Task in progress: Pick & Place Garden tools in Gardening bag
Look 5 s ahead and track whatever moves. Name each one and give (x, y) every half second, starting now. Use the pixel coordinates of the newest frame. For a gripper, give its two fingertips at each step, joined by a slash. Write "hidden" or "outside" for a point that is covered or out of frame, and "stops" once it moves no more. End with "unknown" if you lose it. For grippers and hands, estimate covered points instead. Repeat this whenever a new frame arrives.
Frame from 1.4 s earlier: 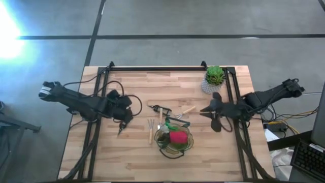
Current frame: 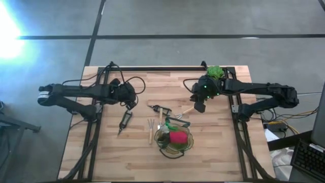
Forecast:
wooden-handled hand rake: (185, 112) (185, 112) (185, 112) (185, 112) (185, 112) (185, 112) (185, 111) (188, 103) (191, 95) (190, 102) (184, 109)
robot's left gripper: (127, 90)/(131, 95) (124, 90)/(128, 95) (124, 91)/(128, 96) (122, 93)/(126, 98) (122, 93)/(126, 97) (122, 93)/(126, 98) (123, 93)/(127, 98) (123, 93)/(127, 98) (126, 92)/(130, 97) (154, 93)/(156, 99) (162, 98)/(161, 106)
robot's right gripper: (190, 100)/(190, 98) (195, 107)/(195, 104) (194, 109)/(193, 106) (195, 110)/(192, 106) (193, 111)/(191, 108) (194, 112)/(193, 109) (194, 110)/(193, 109) (200, 105)/(200, 104) (201, 98)/(201, 97) (191, 111)/(191, 109) (182, 117)/(182, 115)

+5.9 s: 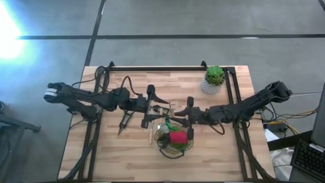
wooden-handled hand rake: (172, 110) (172, 106) (172, 107) (171, 108) (170, 109) (170, 110) (169, 111) (167, 113) (166, 113) stops
robot's left gripper: (169, 103)/(167, 116) (171, 105)/(169, 118) (177, 108)/(175, 120) (177, 110)/(176, 118) (176, 113)/(176, 116) (175, 114)/(174, 116) (175, 115)/(174, 118) (174, 119)/(173, 122) stops
robot's right gripper: (171, 117)/(171, 116) (170, 114)/(170, 112) (170, 114)/(170, 113) (170, 116)/(170, 114) (170, 118)/(170, 114) (178, 119)/(178, 112) (172, 119)/(172, 112) (165, 116)/(166, 110) (165, 116)/(166, 109) (162, 119)/(162, 112) (160, 117)/(161, 112)

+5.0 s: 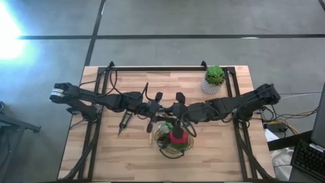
wooden-handled hand rake: (164, 112) (164, 112) (164, 112) (181, 118) (199, 123) (210, 138) (208, 142) (201, 143) (195, 140) (193, 138) (191, 139)
robot's left gripper: (173, 117)/(172, 120) (173, 117)/(172, 120) (172, 117)/(172, 120) (171, 111)/(170, 119) (167, 109)/(166, 118) stops
robot's right gripper: (160, 117)/(161, 112) (161, 115)/(162, 110) (161, 114)/(162, 112) (174, 110)/(175, 108) (197, 123)/(198, 121) (205, 138)/(205, 136) (203, 141)/(203, 140) (199, 143)/(199, 141) (194, 141)/(194, 139) (192, 138)/(192, 136) (189, 139)/(189, 137)

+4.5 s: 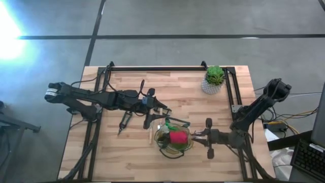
wooden-handled hand rake: (193, 138) (191, 139) (191, 140) (191, 140) (192, 140) (192, 140) (194, 142) (195, 144) (196, 147) stops
robot's left gripper: (167, 107)/(167, 116) (167, 107)/(167, 116) (167, 107)/(166, 116) (167, 107)/(166, 116) (167, 107)/(166, 116) (167, 107)/(167, 116) (167, 107)/(167, 116) (167, 107)/(166, 116) (167, 108)/(166, 117) (159, 107)/(158, 116) (136, 103)/(138, 110)
robot's right gripper: (192, 138)/(192, 136) (189, 139)/(189, 137) (188, 140)/(188, 139) (192, 141)/(192, 139) (190, 141)/(190, 139) (189, 142)/(190, 140) (189, 145)/(189, 140) (192, 147)/(192, 141) (196, 151)/(196, 146) (202, 147)/(202, 144) (204, 142)/(204, 142)

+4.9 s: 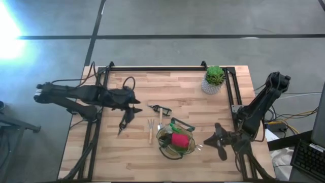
robot's left gripper: (140, 103)/(142, 110) (123, 105)/(128, 110) (121, 108)/(127, 112) (121, 110)/(127, 114) (119, 110)/(125, 114) (120, 113)/(126, 116) (128, 113)/(133, 116) (142, 124)/(146, 127) (145, 130)/(150, 133) (147, 128)/(152, 131) (148, 127)/(153, 130)
robot's right gripper: (204, 143)/(204, 143) (204, 139)/(204, 139) (204, 138)/(204, 138) (204, 138)/(204, 138) (203, 137)/(203, 137) stops

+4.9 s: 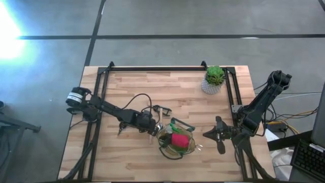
wooden-handled hand rake: (151, 132) (150, 131) (150, 131) hidden hidden hidden hidden hidden hidden (155, 116) (162, 123)
robot's left gripper: (148, 127)/(154, 130) (146, 127)/(152, 130) (143, 126)/(149, 129) (141, 126)/(144, 129) (144, 125)/(146, 129) (143, 124)/(145, 129) (142, 126)/(143, 129) (143, 126)/(144, 128) (148, 120)/(148, 122) (156, 116)/(156, 118) (165, 118)/(165, 121)
robot's right gripper: (203, 135)/(203, 135) (203, 135)/(203, 135) (203, 135)/(203, 135) (203, 135)/(203, 135) (203, 135)/(203, 135) (203, 135)/(203, 135) (203, 135)/(203, 135) (203, 135)/(203, 135) (203, 135)/(203, 135) (203, 135)/(203, 135) (203, 123)/(203, 123)

